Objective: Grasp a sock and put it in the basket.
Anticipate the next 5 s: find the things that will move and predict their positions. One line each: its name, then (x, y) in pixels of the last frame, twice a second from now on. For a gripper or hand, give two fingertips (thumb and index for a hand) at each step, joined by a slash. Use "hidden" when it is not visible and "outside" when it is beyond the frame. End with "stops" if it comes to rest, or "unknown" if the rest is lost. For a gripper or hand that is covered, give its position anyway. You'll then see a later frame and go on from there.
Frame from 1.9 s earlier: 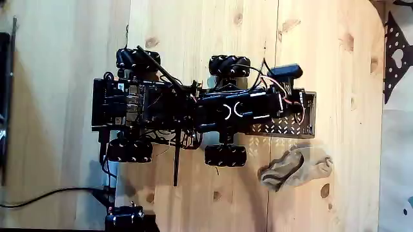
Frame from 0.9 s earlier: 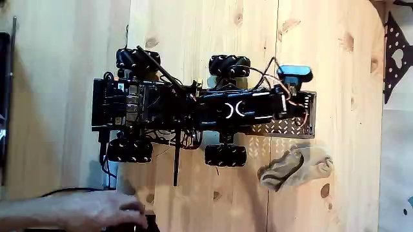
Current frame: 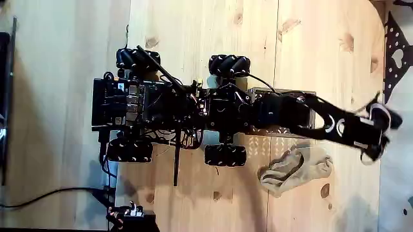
beige sock: (296, 168) (296, 168) (296, 168) (296, 168) (296, 168) (296, 168) (296, 168) (295, 168) (295, 168) (306, 159) (329, 151)
gripper: (371, 152)/(371, 152) (395, 153)/(395, 153) (384, 175)/(384, 175) (404, 170)/(410, 163) (396, 168)/(406, 154) (329, 183)/(344, 164) (315, 175)/(327, 156) (306, 167)/(317, 143) (306, 168)/(311, 151) (322, 161)/(322, 160) (362, 161)/(362, 161)

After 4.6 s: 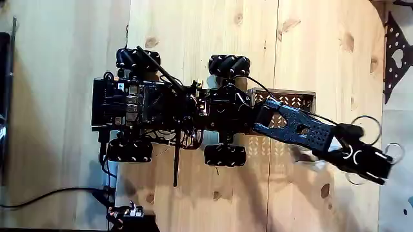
beige sock: (312, 155) (333, 150) (334, 142) (310, 131) (298, 126) (293, 123) (288, 120) (286, 120) stops
human hand: outside outside outside (126, 231)/(156, 220) (125, 231)/(156, 220) (124, 231)/(155, 217) (123, 231)/(154, 213) (115, 231)/(147, 206) (105, 230)/(140, 198) (97, 229)/(134, 191) outside
gripper: (327, 161)/(327, 160) (372, 159)/(372, 159) (349, 144)/(349, 143) (324, 133)/(324, 132) (310, 130)/(310, 130) (305, 131)/(313, 94) (299, 128)/(299, 125) (292, 125)/(292, 125) (298, 123)/(298, 123) (300, 120)/(300, 120) (300, 120)/(300, 120)

